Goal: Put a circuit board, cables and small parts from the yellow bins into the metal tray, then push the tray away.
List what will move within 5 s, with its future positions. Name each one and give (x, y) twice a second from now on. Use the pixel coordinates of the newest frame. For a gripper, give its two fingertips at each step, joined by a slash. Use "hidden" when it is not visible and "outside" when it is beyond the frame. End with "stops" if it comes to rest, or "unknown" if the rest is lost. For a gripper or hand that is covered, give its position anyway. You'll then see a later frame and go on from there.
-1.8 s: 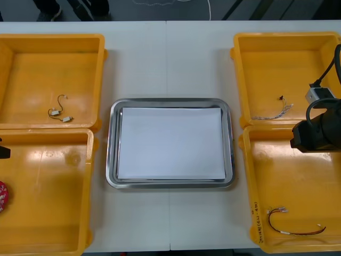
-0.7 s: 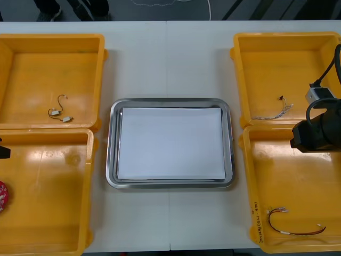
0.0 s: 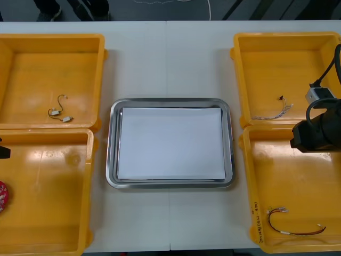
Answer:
robot's left gripper: (11, 154)/outside (11, 154)/outside (11, 154)/outside (11, 154)/outside (11, 155)/outside (2, 161)/outside outside outside outside outside outside
robot's right gripper: (289, 146)/(309, 145) (289, 146)/(309, 145) (289, 146)/(309, 145) (289, 146)/(309, 145) (293, 156)/(312, 156) (300, 150)/(319, 157) (308, 161)/(326, 176) (306, 167)/(320, 186) (302, 182)/(314, 201) (296, 182)/(306, 201) (280, 189)/(290, 208)

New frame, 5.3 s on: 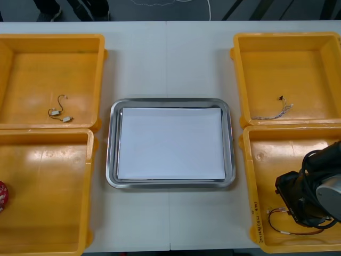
round red circuit board: (1, 197) (1, 197) (1, 197) (1, 197) (1, 199) (1, 202) (3, 201) (8, 193) (22, 189) (36, 186) (34, 190)
red, black and yellow cable: (292, 225) (292, 225) (292, 225) (292, 223) (293, 219) (293, 210) (290, 199) (290, 194) stops
robot's left gripper: outside (3, 212)/outside (4, 212)/outside (4, 211)/outside (7, 212)/outside (2, 210)/outside (4, 208)/(1, 206) (14, 203)/(10, 202) (37, 199)/(33, 197) (45, 197)/(41, 196) (43, 200)/(39, 199)
robot's right gripper: (274, 194)/(283, 212) (271, 196)/(278, 214) (268, 198)/(276, 216) (271, 206)/(272, 208) (280, 198)/(280, 198) (282, 182)/(283, 183) (286, 170)/(286, 170) (283, 158)/(285, 160) (281, 164)/(295, 178) (287, 164)/(306, 170) (283, 175)/(302, 175)

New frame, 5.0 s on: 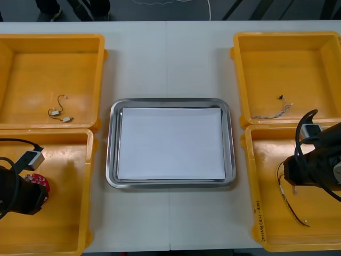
red, black and yellow cable: (290, 193) (290, 193) (290, 193) (290, 193) (289, 193) (286, 194) (288, 197) (292, 199) (291, 183) (290, 171) (278, 165)
robot's left gripper: (43, 200)/(39, 199) (47, 204)/(36, 201) (45, 196)/(28, 193) (33, 192)/(18, 186) (25, 209)/(14, 196) (23, 210)/(12, 198) (28, 214)/(17, 201) (36, 212)/(25, 200) (36, 214)/(28, 199) (33, 209)/(31, 206) (34, 208)/(33, 206)
robot's right gripper: (283, 175)/(302, 175) (278, 176)/(297, 176) (276, 183)/(294, 183) (270, 185)/(287, 185) (266, 186)/(279, 186) (272, 184)/(272, 184) (277, 191)/(277, 191) (281, 187)/(281, 187) (280, 172)/(281, 172) (280, 154)/(280, 154) (263, 146)/(264, 146)

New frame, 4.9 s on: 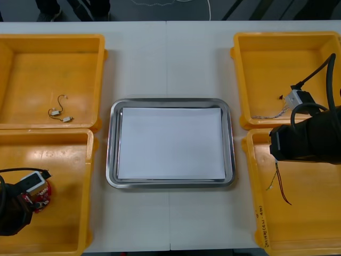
round red circuit board: (35, 195) (30, 180) (25, 166) (19, 152) (45, 140) (71, 128) (96, 133) hidden hidden hidden hidden
red, black and yellow cable: (279, 165) (274, 164) (269, 162) (264, 161) (266, 161) stops
robot's left gripper: (34, 208)/(33, 206) (22, 205)/(21, 203) (17, 203)/(16, 202) (25, 168)/(22, 167) (42, 150)/(39, 150) (79, 141)/(77, 141) (106, 148)/(104, 147) (126, 158)/(123, 158) (138, 169)/(135, 168) (147, 171)/(145, 171) (149, 172)/(146, 172)
robot's right gripper: (268, 151)/(268, 151) (253, 146)/(254, 146) (254, 147)/(255, 147) (255, 147)/(255, 147) (255, 147)/(256, 147) (259, 147)/(259, 147) stops

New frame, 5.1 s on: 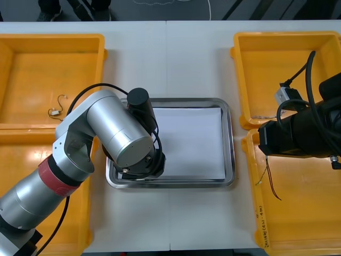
red, black and yellow cable: (268, 161) (268, 161) (268, 161) (263, 162) (252, 158) (237, 151) (216, 151) (199, 151) (195, 154) (193, 157) (191, 159)
robot's left gripper: (152, 172)/(144, 171) (156, 172)/(140, 170) (154, 152)/(136, 151) (136, 128)/(118, 128) (94, 108)/(76, 111) (60, 107)/(42, 107) (49, 106)/(31, 108) (53, 99)/(36, 100) (53, 101)/(37, 103) (57, 105)/(41, 108) (65, 110)/(50, 113)
robot's right gripper: (260, 148)/(260, 148) (260, 148)/(260, 148) (260, 148)/(260, 148) (258, 148)/(259, 148) (241, 147)/(242, 147) (219, 144)/(219, 144) (205, 143)/(205, 143) (184, 150)/(184, 149) (181, 153)/(181, 153) (179, 160)/(179, 160) (177, 164)/(177, 163)

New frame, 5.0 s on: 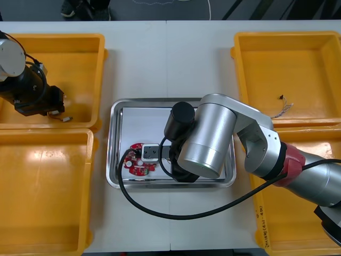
short black wire with white connectors: (60, 110) (60, 110) (60, 110) (59, 108) (50, 101) (42, 95) (37, 89) (37, 84) stops
robot's left gripper: (65, 110)/(50, 113) (65, 110)/(54, 112) (64, 110)/(56, 112) (64, 101)/(55, 103) (59, 94)/(50, 95) (50, 89)/(40, 90) (42, 79)/(32, 80) (43, 72)/(34, 75) (43, 73)/(33, 75) (44, 76)/(34, 79) (48, 75)/(30, 80)
robot's right gripper: (177, 164)/(177, 163) (177, 166)/(177, 157) (177, 169)/(176, 152) (198, 143)/(201, 125) (218, 100)/(226, 84) (252, 82)/(265, 70) (277, 79)/(295, 76) (290, 88)/(309, 88) (296, 89)/(314, 90) (288, 93)/(306, 96) (280, 103)/(296, 107)

